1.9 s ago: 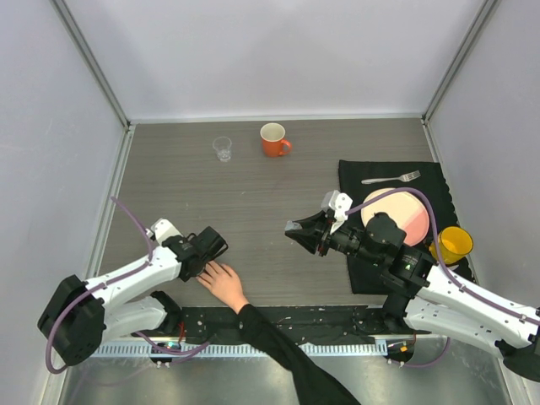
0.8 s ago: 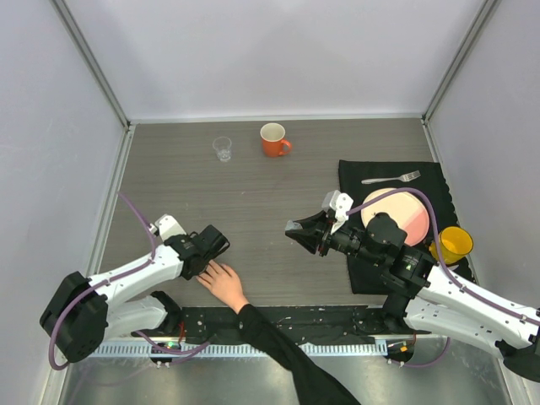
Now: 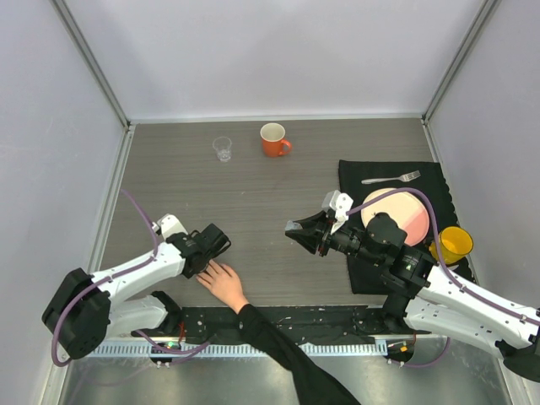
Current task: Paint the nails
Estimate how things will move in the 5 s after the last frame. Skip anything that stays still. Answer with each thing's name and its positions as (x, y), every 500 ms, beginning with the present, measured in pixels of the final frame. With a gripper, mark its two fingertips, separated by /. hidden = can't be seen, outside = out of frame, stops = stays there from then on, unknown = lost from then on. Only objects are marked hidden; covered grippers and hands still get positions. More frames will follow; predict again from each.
clear nail polish bottle: (294, 227) (294, 228) (294, 228) (294, 228) (294, 228) (299, 228) (300, 228) (300, 226) (301, 225) stops
white cap with brush: hidden hidden hidden hidden (197, 262) (209, 202) (257, 191) (282, 197) (292, 197) (296, 200) (300, 202)
robot's left gripper: (183, 257)/(186, 254) (183, 258)/(186, 256) (182, 261)/(185, 259) (186, 256)/(188, 254) (179, 246)/(181, 243) (206, 192)/(209, 191) (261, 184)/(263, 185) (284, 192)/(286, 194) (293, 190)/(294, 192) (298, 194)/(300, 196) (301, 197)/(303, 199)
robot's right gripper: (288, 230)/(291, 224) (288, 231)/(291, 224) (288, 231)/(291, 224) (288, 231)/(291, 224) (288, 231)/(291, 224) (294, 231)/(298, 224) (295, 232)/(299, 225) (295, 229)/(298, 222) (294, 228)/(298, 221) (296, 224)/(300, 217) (297, 224)/(301, 216)

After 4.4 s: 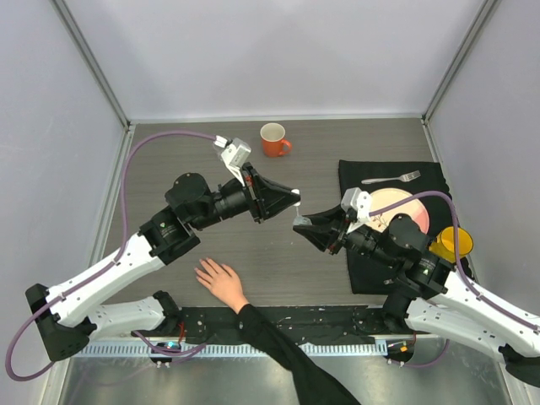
clear nail polish bottle: (302, 222) (303, 221) (305, 221) (305, 221) (306, 220) (304, 217) (302, 217) (303, 218) (304, 218) (306, 215) (307, 204)
white cap with brush: (296, 200) (300, 202) (301, 203) (305, 205) (304, 208) (302, 206) (298, 208) (300, 208) (301, 208) (305, 204) (307, 193)
robot's left gripper: (297, 194)/(299, 196) (301, 196)/(302, 198) (302, 198)/(304, 200) (306, 200)/(308, 203) (306, 204)/(307, 206) (305, 203)/(306, 205) (300, 206)/(302, 210) (302, 208)/(304, 211) (305, 207)/(307, 211) (292, 197)/(304, 221) (260, 185)/(279, 208)
robot's right gripper: (296, 224)/(299, 217) (297, 224)/(300, 216) (298, 223)/(302, 216) (299, 223)/(303, 216) (300, 222)/(304, 214) (298, 216)/(303, 209) (296, 218)/(300, 211) (296, 220)/(299, 212) (297, 220)/(300, 212) (298, 219)/(301, 211) (300, 207)/(304, 200)

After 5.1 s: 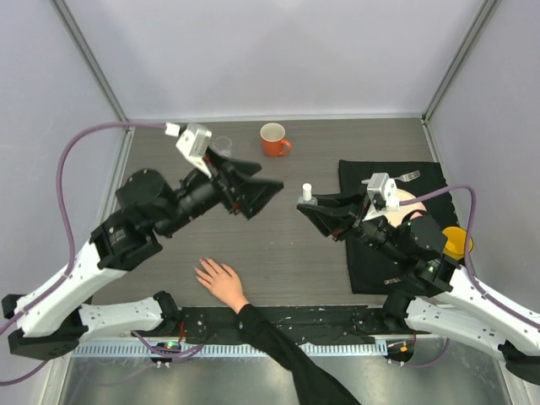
clear nail polish bottle: (307, 202) (307, 188) (309, 186) (307, 207) (303, 237) (298, 215) (295, 186) (304, 188) (318, 223) (308, 238) (299, 197)
white cap with brush: (307, 191) (305, 177) (307, 175) (305, 196) (300, 227) (296, 205) (291, 176) (300, 177) (316, 211) (307, 228) (296, 186)
robot's left gripper: (262, 167)/(283, 183) (282, 164)/(305, 175) (299, 170)/(316, 179) (313, 188)/(314, 189) (308, 250)/(308, 253) (268, 182)/(287, 215) (296, 169)/(314, 184) (294, 171)/(308, 180) (323, 218)/(323, 220) (312, 215)/(312, 250) (275, 170)/(291, 192)
robot's right gripper: (299, 202)/(304, 195) (301, 187)/(307, 181) (301, 186)/(308, 180) (300, 195)/(306, 189) (295, 256)/(291, 246) (291, 211)/(293, 202) (288, 190)/(293, 183) (295, 188)/(300, 181) (304, 224)/(304, 214) (298, 244)/(295, 234) (289, 195)/(293, 188)

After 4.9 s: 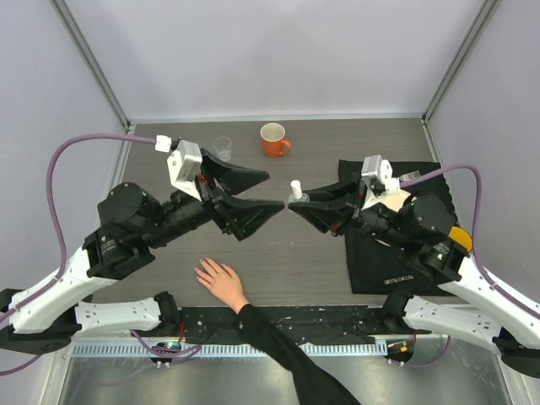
clear nail polish bottle: (299, 199) (300, 191) (307, 207) (308, 241) (298, 222) (292, 189) (298, 195) (304, 235) (301, 221) (298, 195) (306, 192)
white cap with brush: (296, 188) (297, 180) (303, 196) (303, 231) (293, 212) (286, 178) (293, 184) (302, 224) (300, 211) (293, 184) (302, 181)
robot's left gripper: (274, 176)/(288, 203) (298, 170)/(313, 183) (311, 186)/(313, 187) (318, 254)/(315, 260) (279, 188)/(290, 217) (280, 169)/(301, 182) (300, 179)/(301, 179) (311, 248)/(311, 249) (291, 203)/(299, 232) (290, 170)/(307, 183) (305, 182)/(307, 183)
robot's right gripper: (290, 201)/(293, 193) (291, 191)/(296, 184) (296, 196)/(300, 188) (299, 261)/(295, 250) (287, 224)/(288, 214) (284, 190)/(289, 184) (292, 188)/(298, 182) (298, 257)/(294, 247) (290, 222)/(291, 213) (287, 197)/(292, 190) (296, 194)/(301, 187)

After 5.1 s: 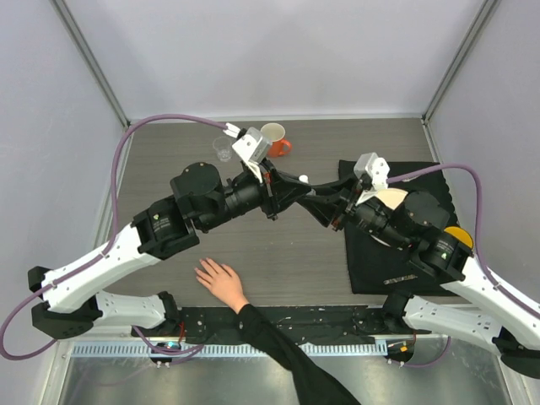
clear nail polish bottle: (307, 192) (312, 247) (299, 236) (301, 199) (309, 209) (300, 248) (292, 220) (301, 203) (306, 213) (301, 242) (292, 237)
white cap with brush: (304, 181) (311, 237) (296, 226) (295, 189) (305, 199) (296, 238) (287, 216) hidden (302, 206) (296, 233) (286, 229)
robot's left gripper: (310, 186)/(311, 187) (320, 256)/(319, 258) (293, 200)/(300, 229) (296, 181)/(310, 193) (317, 202)/(317, 203) (307, 235)/(305, 252) (272, 178)/(289, 199) (298, 185)/(310, 195) (309, 200)/(310, 202) (307, 250)/(306, 254) (273, 199)/(283, 225)
robot's right gripper: (298, 196)/(302, 189) (306, 268)/(302, 258) (287, 232)/(288, 223) (292, 201)/(297, 194) (300, 212)/(304, 204) (292, 260)/(289, 251) (284, 218)/(287, 210) (290, 205)/(294, 198) (297, 209)/(301, 201) (293, 264)/(289, 255) (284, 239)/(284, 230)

